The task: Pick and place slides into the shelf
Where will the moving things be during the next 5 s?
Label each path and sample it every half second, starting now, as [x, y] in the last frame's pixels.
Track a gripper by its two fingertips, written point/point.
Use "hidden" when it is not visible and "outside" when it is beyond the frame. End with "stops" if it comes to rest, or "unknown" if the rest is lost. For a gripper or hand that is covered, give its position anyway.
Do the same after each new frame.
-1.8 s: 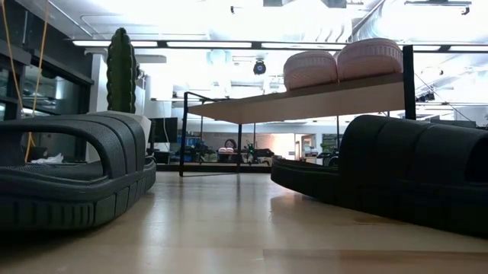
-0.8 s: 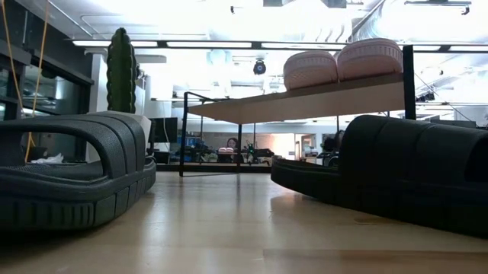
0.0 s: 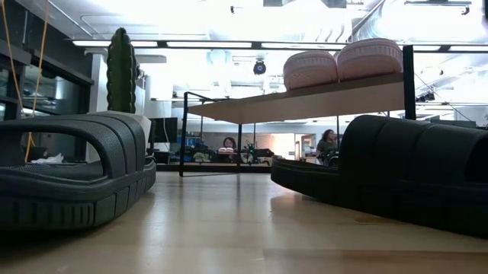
black slide sandal: [408, 175] [408, 175] [408, 175] [408, 175] [408, 175] [406, 175] [400, 172] [394, 172] [388, 173] [377, 163] [364, 128]
robot's right gripper: outside outside/[437, 90] outside/[450, 82] outside/[431, 111] [486, 176]/[407, 122] [457, 168]/[395, 116] [450, 165]/[398, 121] [423, 149]/[421, 146] [420, 150]/[420, 149] [398, 140]/[398, 140] [369, 92]/[369, 92]

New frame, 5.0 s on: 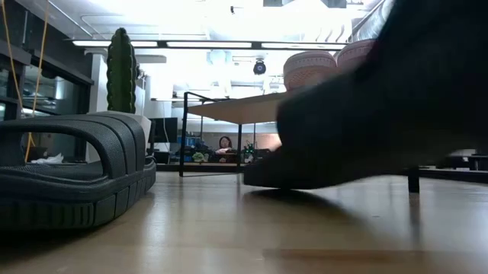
black slide sandal: [364, 128] [319, 68] [271, 39] [254, 25] [255, 31] [255, 43] [255, 56] [255, 62] [260, 69] [261, 66] [259, 49]
robot's right gripper: [369, 92]/[369, 92] outside outside outside outside [255, 16]/[255, 16] [255, 35]/[255, 35] [256, 42]/[256, 42] [263, 55]/[263, 55] [264, 56]/[264, 56] [265, 21]/[265, 21]

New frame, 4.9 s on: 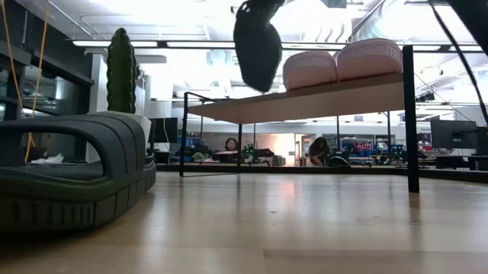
black slide sandal: [257, 49] [266, 52] [275, 56] [282, 63] [299, 39] [337, 41] [343, 50] [324, 55] [306, 54] [296, 55] [287, 56]
robot's right gripper: [260, 28]/[260, 28] [269, 21]/[269, 21] [275, 33]/[275, 33] [283, 40]/[283, 40] [296, 22]/[296, 22] [340, 12]/[340, 12] [346, 32]/[346, 32] [325, 41]/[325, 41] [307, 38]/[307, 38] [298, 38]/[298, 38] [285, 38]/[285, 38]

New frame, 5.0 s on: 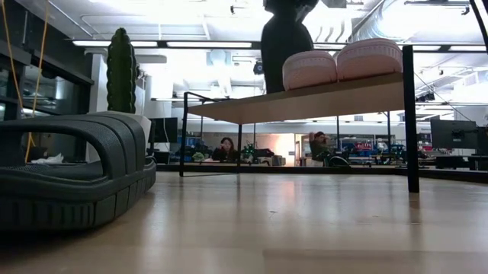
black slide sandal: [287, 56] [281, 59] [270, 46] [267, 29] [268, 25] [253, 32] [233, 21] [221, 15] [215, 11] [208, 8] [201, 6]
robot's right gripper: [285, 38]/[285, 38] [272, 43]/[272, 43] [269, 35]/[269, 35] outside outside outside outside outside outside outside outside

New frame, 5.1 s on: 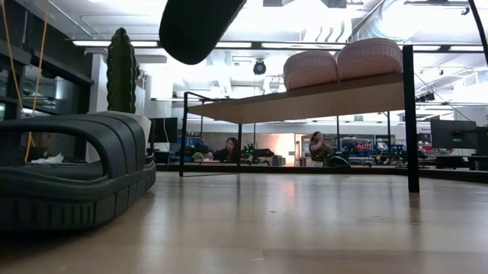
black slide sandal: [201, 6] [201, 7] [189, 15] [190, 9] [189, 3] [188, 1] [200, 0] hidden hidden hidden hidden

